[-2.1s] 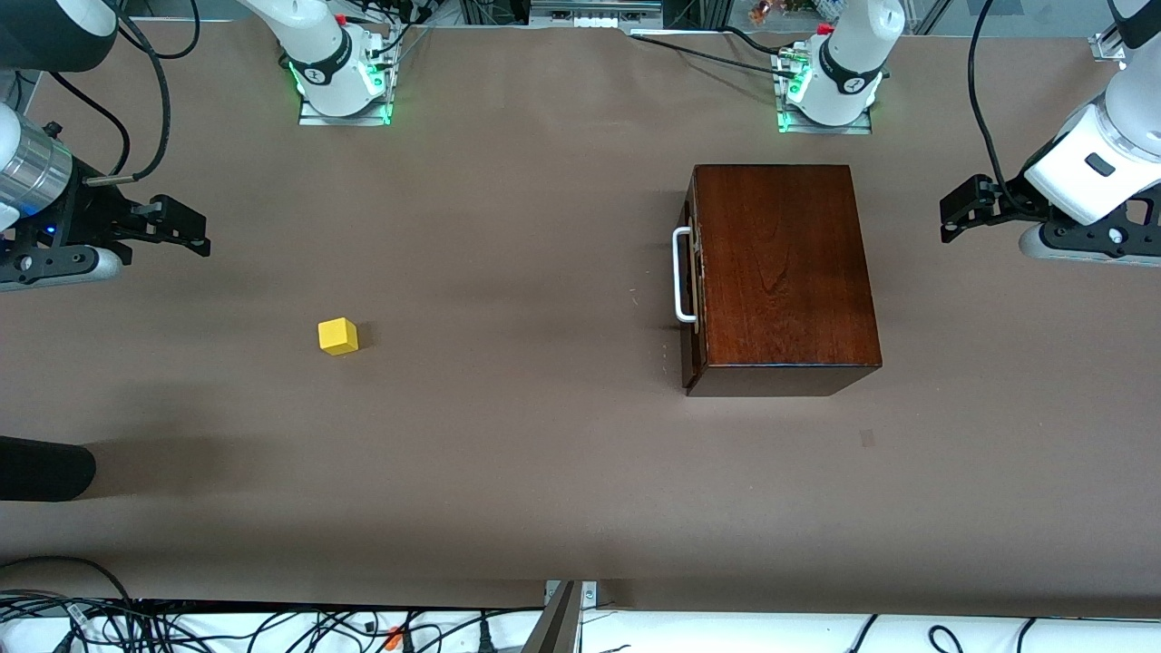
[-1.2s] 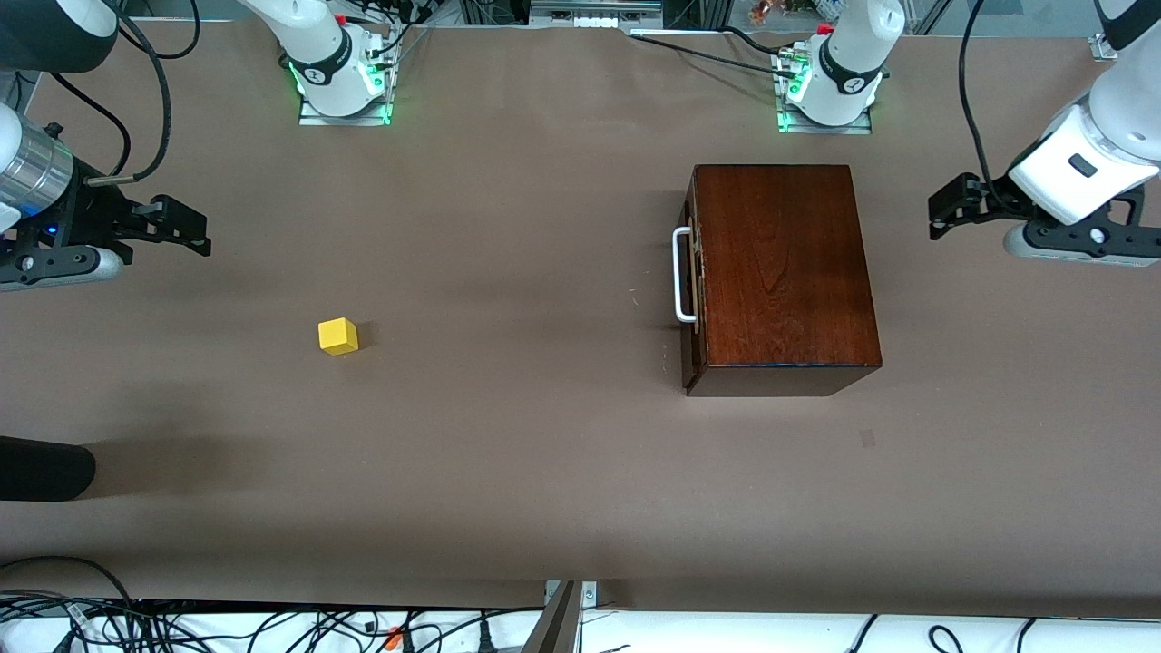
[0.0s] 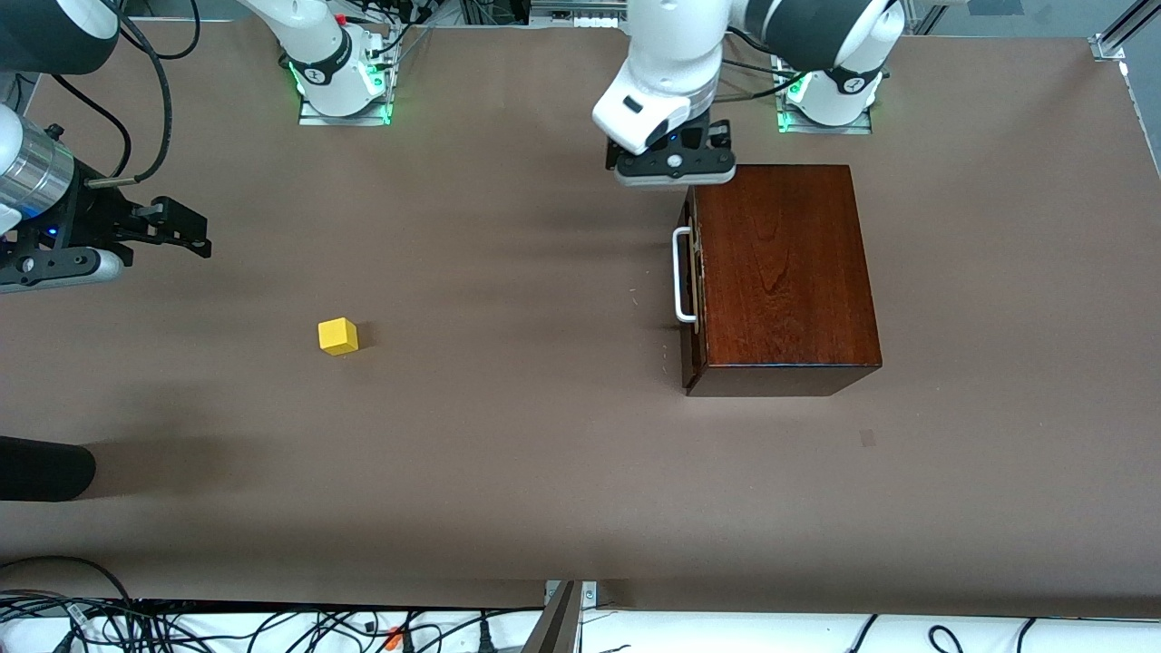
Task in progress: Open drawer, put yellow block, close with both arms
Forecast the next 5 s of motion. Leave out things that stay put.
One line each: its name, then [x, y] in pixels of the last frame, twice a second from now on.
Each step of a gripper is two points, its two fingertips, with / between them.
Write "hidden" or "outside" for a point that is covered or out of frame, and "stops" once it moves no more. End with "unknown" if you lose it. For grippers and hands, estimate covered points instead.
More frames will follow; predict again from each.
wooden drawer with white handle: [769, 276] [769, 276] [769, 276] [769, 276] [769, 276] [769, 276] [764, 276] [750, 276] [732, 276] [712, 276] [696, 276]
robot's left gripper: [632, 179]/[697, 177] [624, 224]/[683, 222] [625, 261]/[680, 256] [630, 278]/[681, 272] [635, 287]/[685, 278] [632, 288]/[680, 279] [629, 287]/[677, 279] [608, 284]/[656, 277] [593, 285]/[641, 278] [571, 283]/[620, 276] [555, 281]/[604, 274]

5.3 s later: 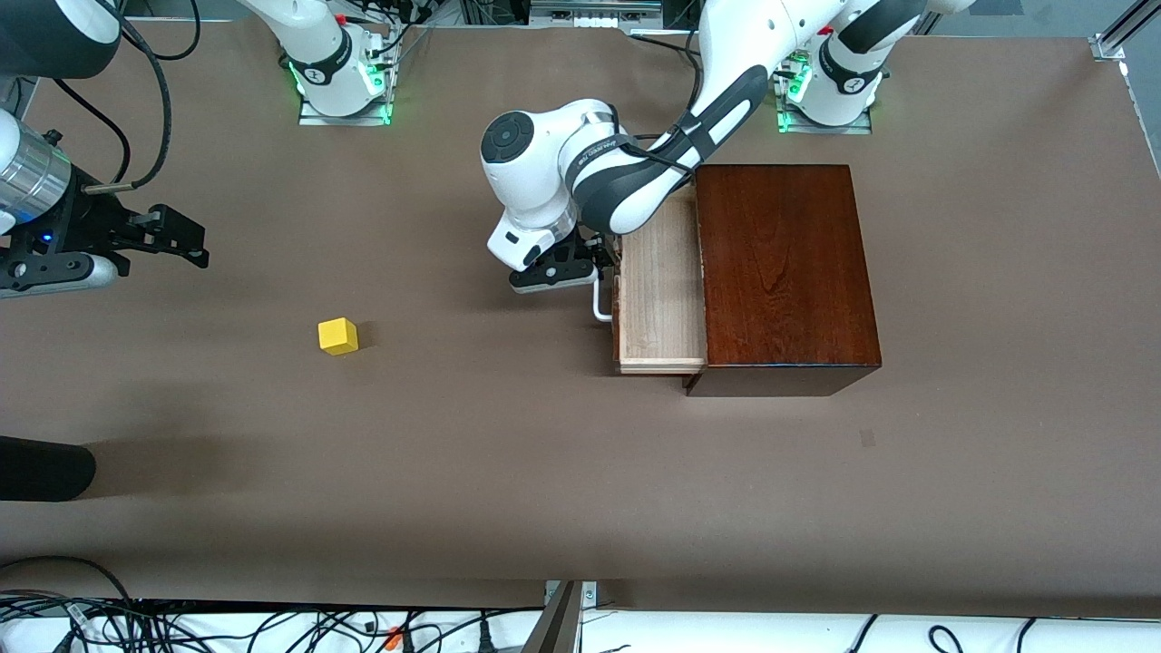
yellow block: [337, 336] [337, 336] [337, 336] [337, 336] [337, 336] [337, 336] [337, 336] [336, 340] [333, 338] [398, 304] [529, 240]
robot's left gripper: [548, 281]/[598, 274] [544, 282]/[593, 274] [528, 282]/[578, 275] [574, 272]/[634, 262] [677, 289]/[741, 279] [776, 309]/[841, 302] [896, 284]/[964, 280] [951, 230]/[1024, 231] [959, 215]/[1034, 216] stops
robot's right gripper: [130, 268]/[202, 261] [153, 284]/[221, 277] [202, 320]/[260, 303] [255, 343]/[306, 331] [292, 341]/[339, 332] [310, 335]/[356, 328] [321, 335]/[352, 329] [322, 339]/[349, 334] [310, 341]/[338, 331] [374, 308]/[402, 288] [519, 240]/[542, 215]

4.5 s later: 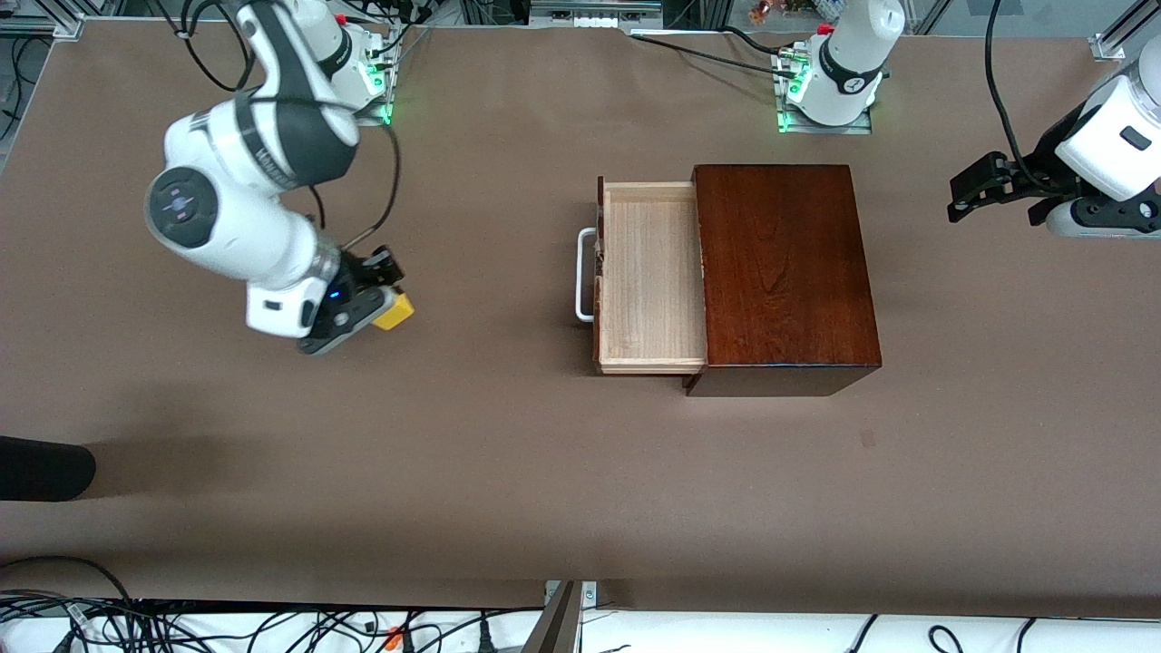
yellow block: [388, 308] [520, 244] [619, 218] [634, 223] [637, 242] [630, 266] [624, 278] stops
robot's left gripper: [952, 214]/[1028, 217] [954, 216]/[1030, 218] [957, 218]/[1033, 220] [957, 218]/[1033, 220] [957, 218]/[1033, 220] [956, 218]/[1032, 220] [955, 218]/[1031, 220] [955, 218]/[1031, 220] [954, 218]/[1030, 220] [910, 213]/[986, 222] [772, 194]/[842, 221]
robot's right gripper: [367, 310]/[395, 291] [507, 246]/[529, 221] [608, 226]/[624, 202] [629, 233]/[640, 208] [627, 249]/[632, 224] [620, 281]/[623, 255] [618, 293]/[619, 267] [621, 293]/[627, 247] [545, 264]/[565, 211] [308, 281]/[369, 225] [209, 266]/[283, 221]

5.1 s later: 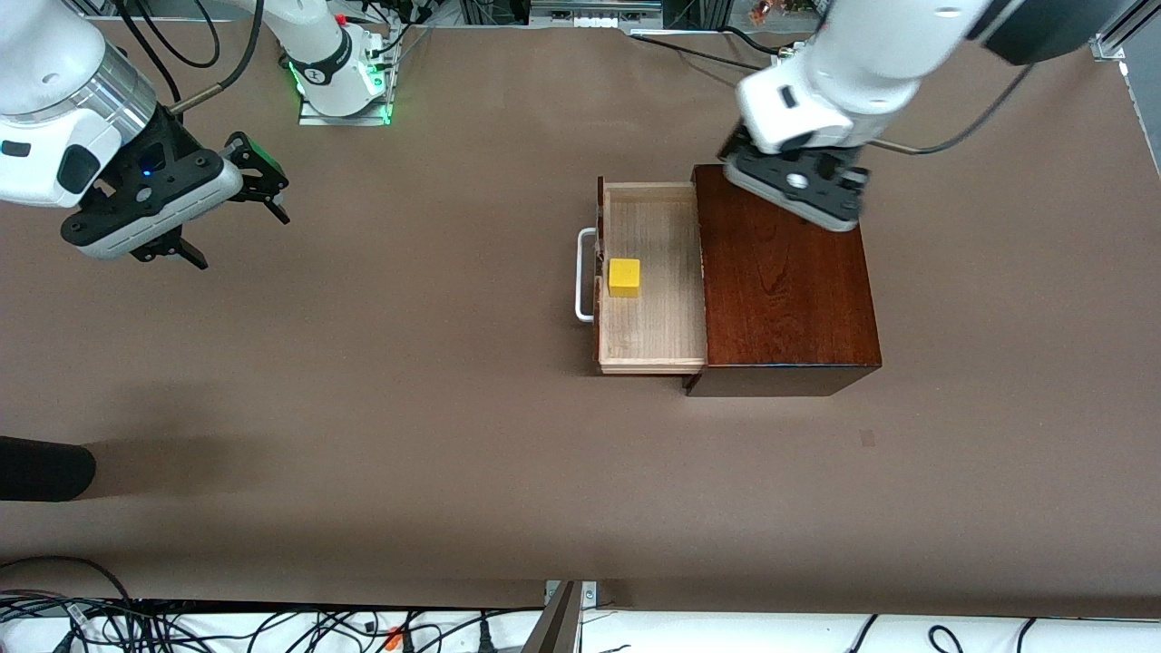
yellow block: [624, 278] [624, 278] [624, 278] [624, 278] [624, 278] [624, 278] [628, 277] [646, 276] [665, 276] [684, 276] hidden
wooden drawer with white handle: [673, 276] [673, 276] [673, 276] [673, 276] [673, 276] [673, 276] [676, 276] [694, 276] [712, 276] [736, 276] [761, 276]
robot's left gripper: [730, 181]/[796, 215] [635, 158]/[666, 215] [578, 191]/[575, 242] [582, 230]/[572, 278] [583, 236]/[574, 283] [589, 243]/[580, 290] [592, 241]/[583, 288] [602, 240]/[594, 288] [631, 245]/[625, 294] [655, 248]/[653, 298] [683, 247]/[682, 297]
robot's right gripper: [205, 260]/[280, 220] [137, 246]/[211, 224] [128, 243]/[203, 229] [121, 242]/[197, 229] [117, 242]/[193, 229] [117, 230]/[192, 218] stops

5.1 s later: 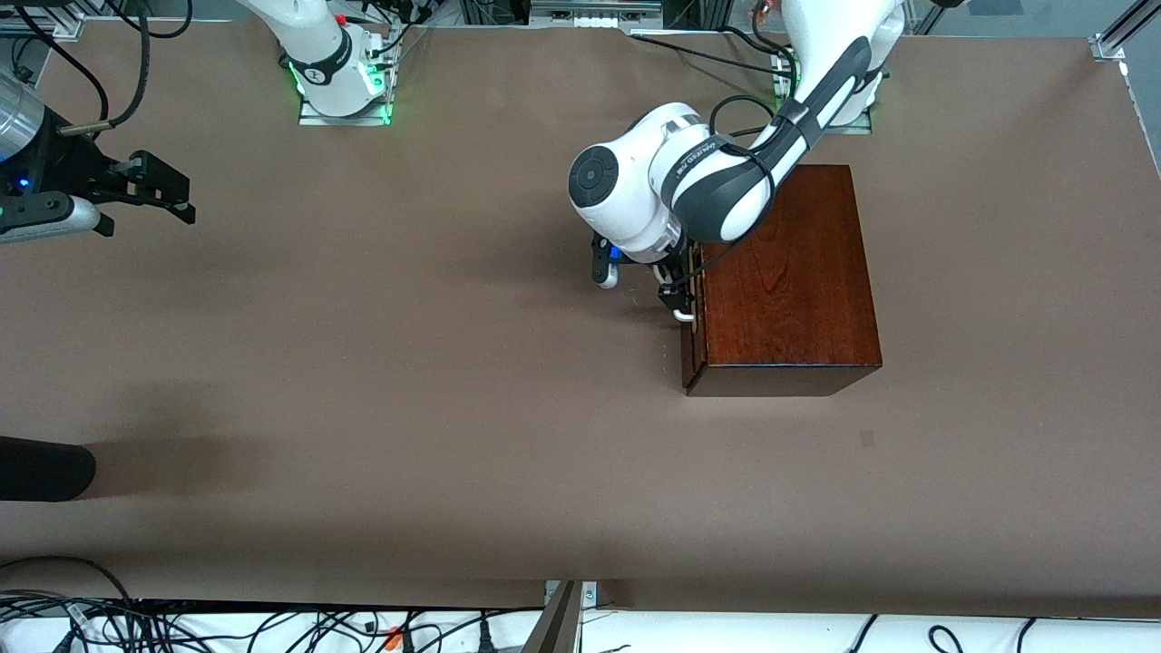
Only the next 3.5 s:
robot's left gripper: [690, 247]/[689, 298] [691, 248]/[692, 298] [658, 247]/[677, 294] [668, 223]/[709, 265] [776, 235]/[850, 256] [912, 226]/[992, 238] [940, 233]/[1017, 239] [959, 226]/[1036, 228]

